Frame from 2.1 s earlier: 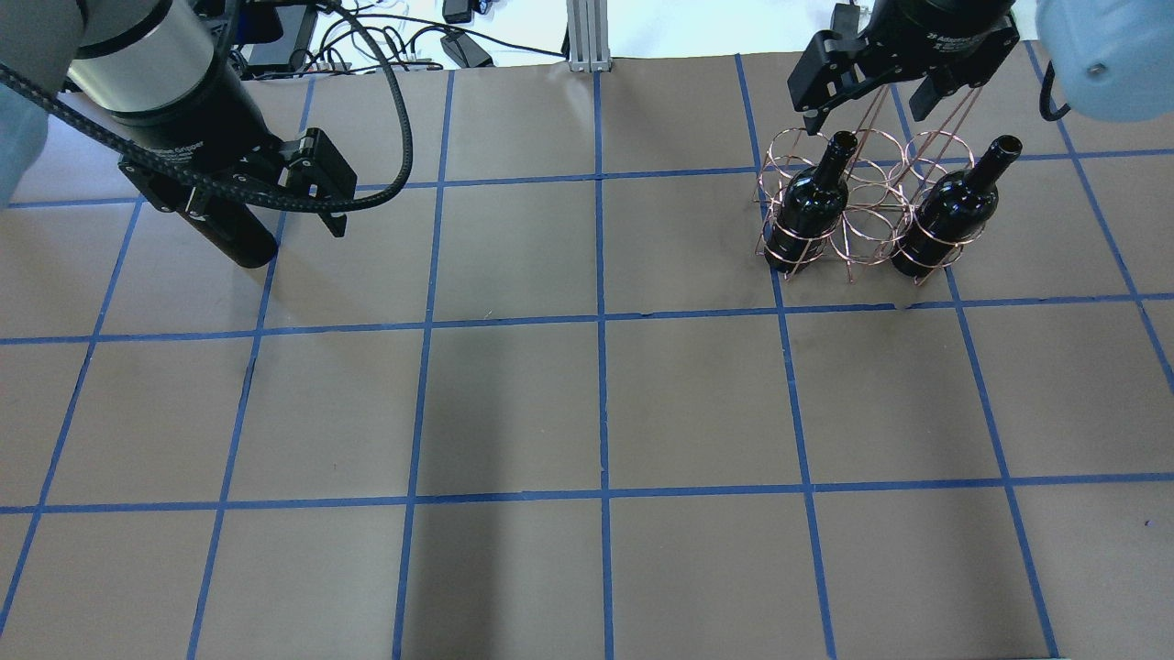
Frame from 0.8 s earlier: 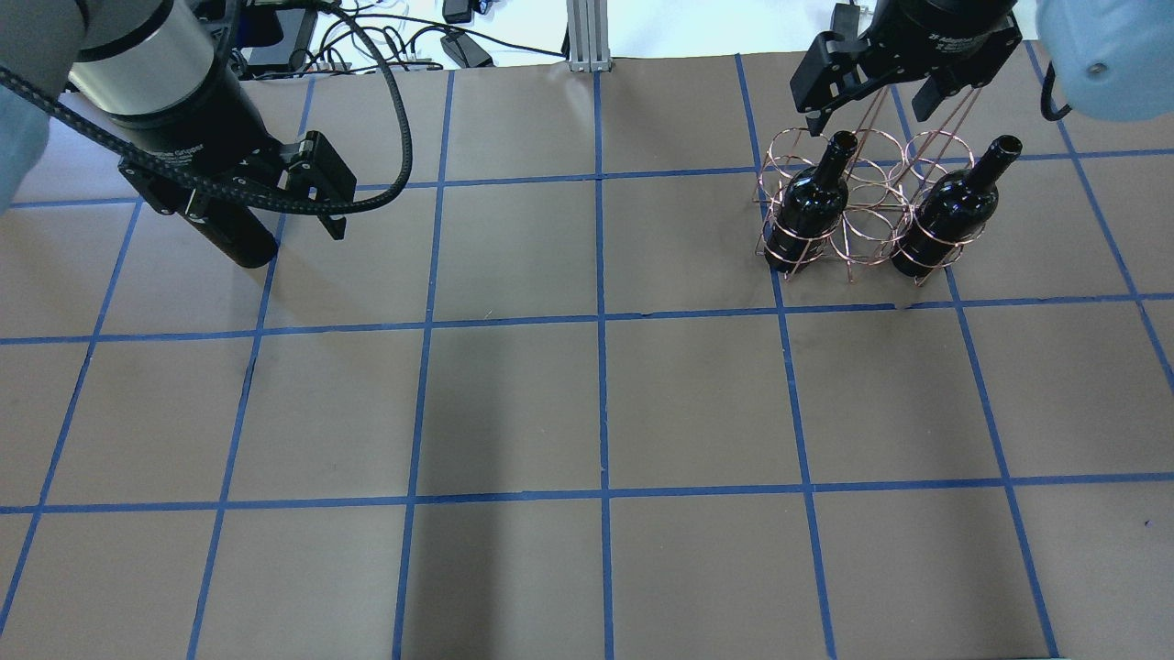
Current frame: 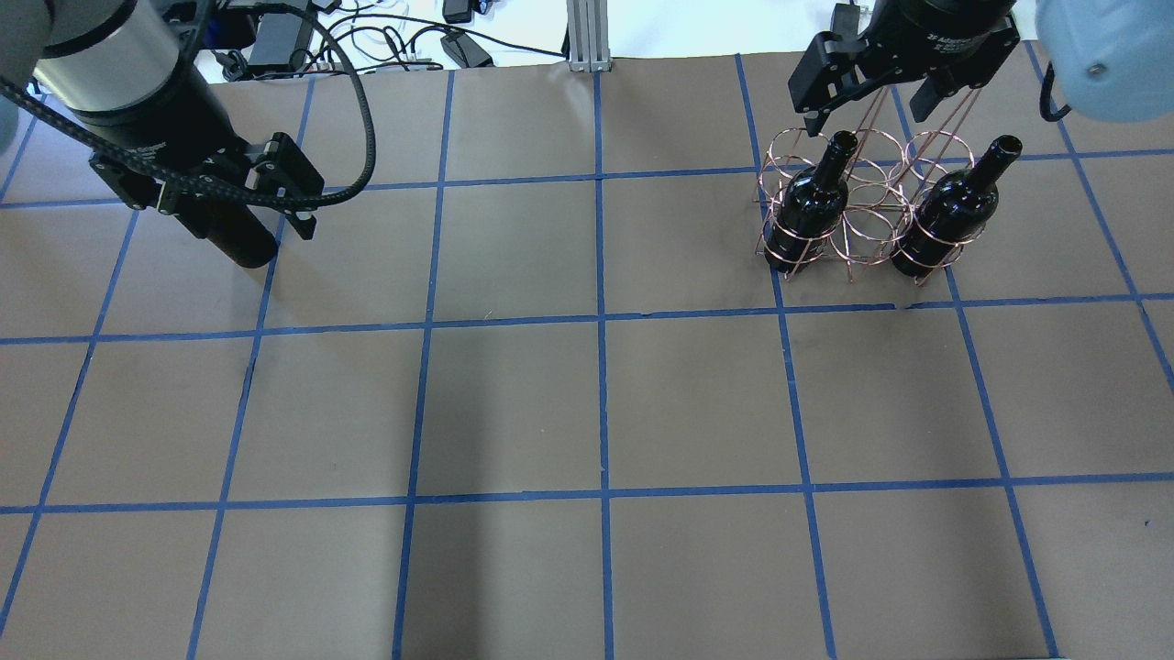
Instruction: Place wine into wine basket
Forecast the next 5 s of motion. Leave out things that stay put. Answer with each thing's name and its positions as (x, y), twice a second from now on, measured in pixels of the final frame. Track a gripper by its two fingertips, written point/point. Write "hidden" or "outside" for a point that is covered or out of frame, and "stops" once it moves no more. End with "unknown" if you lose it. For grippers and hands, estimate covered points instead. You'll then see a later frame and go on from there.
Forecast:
dark wine bottle: (215, 207) (215, 207) (215, 207) (215, 207) (215, 207) (215, 207) (215, 207) (215, 207) (215, 207) (263, 200) (322, 191)
robot's left gripper: (208, 231)/(305, 231) (112, 213)/(207, 205) (83, 180)/(173, 169) (67, 141)/(151, 132) (98, 144)/(172, 134) (133, 153)/(201, 142) (141, 161)/(197, 154) (144, 168)/(190, 164) (159, 173)/(183, 171) (161, 155)/(186, 153) (232, 134)/(259, 130)

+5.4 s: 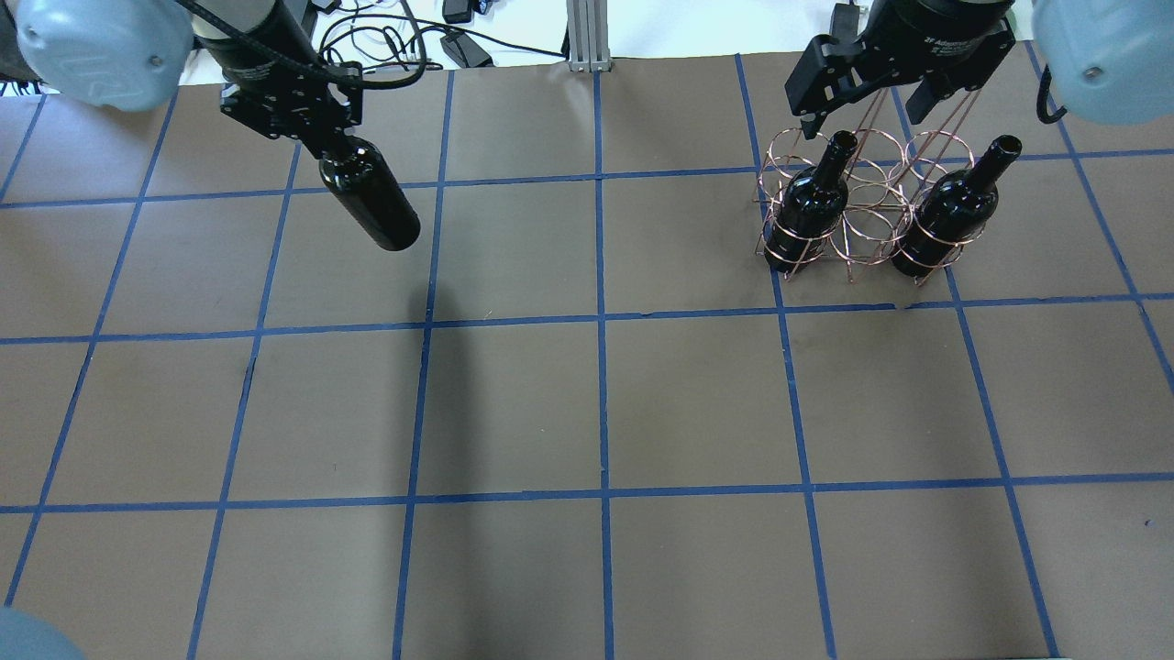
dark wine bottle: (363, 185) (466, 249) (527, 318) (548, 346) (561, 357) (566, 367) stops
robot's left gripper: (319, 151)/(347, 146) (432, 213)/(461, 208) (500, 286)/(529, 283) (526, 317)/(556, 315) (539, 323)/(568, 322) (539, 332)/(568, 331) (531, 332)/(578, 331) (540, 310)/(625, 301) (459, 200)/(546, 184) (284, 159)/(372, 146) (209, 182)/(302, 175)
robot's right gripper: (811, 127)/(910, 114) (811, 126)/(910, 114) (811, 127)/(909, 114) (811, 127)/(910, 115) (812, 127)/(911, 114) (811, 126)/(910, 114) (815, 129)/(914, 116) (813, 140)/(912, 128) (773, 153)/(873, 151) (642, 201)/(742, 206) (538, 266)/(626, 270)

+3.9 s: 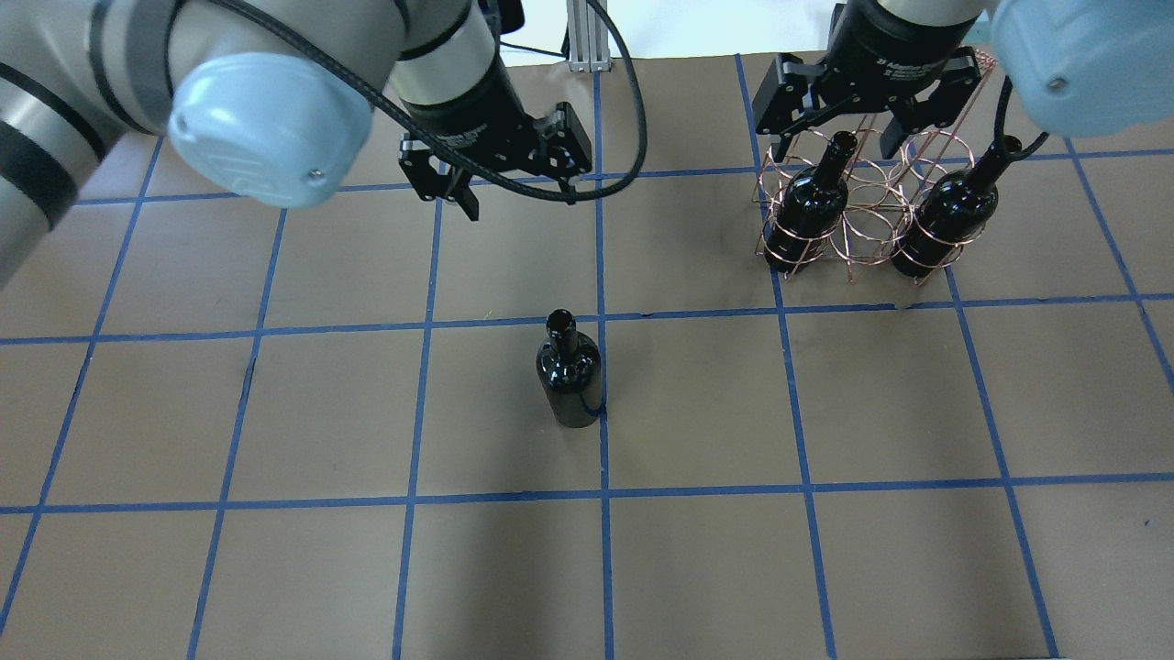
dark wine bottle: (570, 374) (570, 374) (570, 374) (570, 374) (570, 364) (570, 352) (629, 318) (792, 245) (938, 173) (928, 142) (917, 137)
robot's left gripper: (474, 210)/(562, 195) (301, 160)/(388, 145) (211, 179)/(304, 171) (204, 202)/(298, 195) (202, 213)/(297, 205) (199, 217)/(295, 209) stops
robot's right gripper: (783, 150)/(883, 148) (657, 194)/(758, 199) (543, 262)/(632, 266) (533, 300)/(606, 303) (538, 318)/(596, 321) (546, 323)/(574, 325) (586, 271)/(617, 273) (794, 187)/(830, 187) (965, 105)/(1004, 103) (963, 63)/(999, 59) (949, 62)/(982, 57)

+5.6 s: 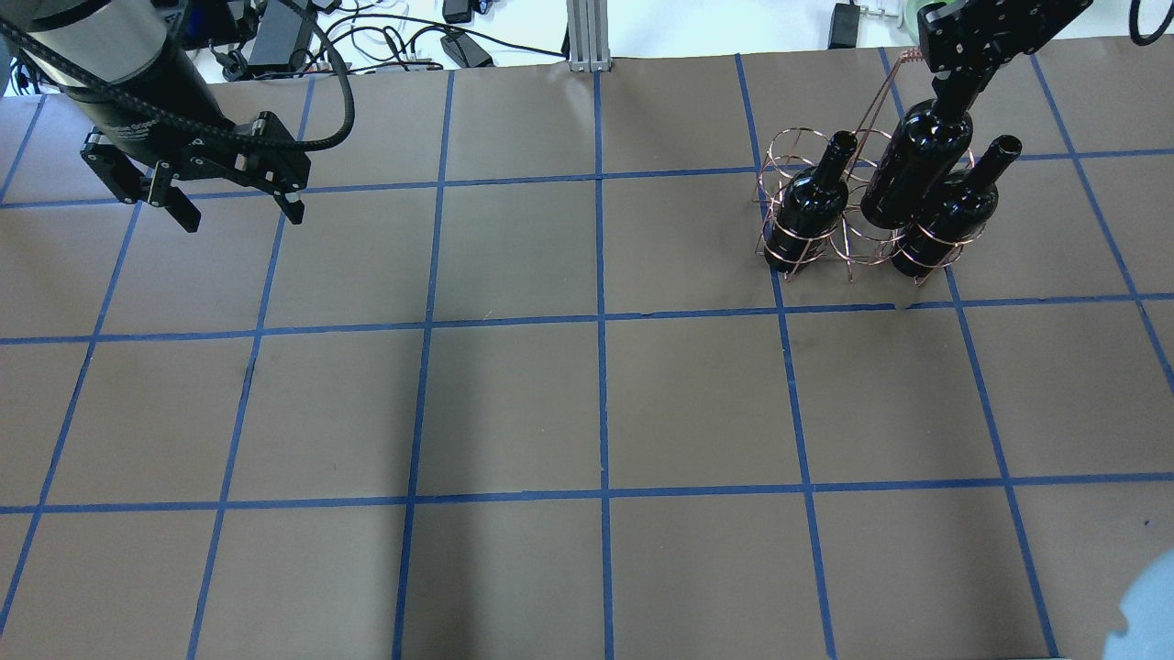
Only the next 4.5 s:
dark wine bottle: (919, 156) (913, 164) (906, 173) (897, 186) (886, 205) (880, 214) stops
robot's left gripper: (201, 225)/(296, 217) (201, 225)/(297, 217) (202, 221)/(299, 214) (204, 217)/(303, 211) (219, 218)/(319, 213) (217, 220)/(318, 215) (216, 220)/(317, 216) (218, 220)/(318, 216) (210, 211)/(313, 208) (191, 202)/(297, 200)
robot's right gripper: (949, 85)/(981, 79) (942, 85)/(974, 80) (936, 96)/(967, 91) (921, 122)/(949, 116) (907, 150)/(934, 144) (902, 143)/(947, 132) (921, 122)/(1011, 100) (928, 129)/(1044, 116) (854, 149)/(972, 143) (842, 156)/(959, 156)

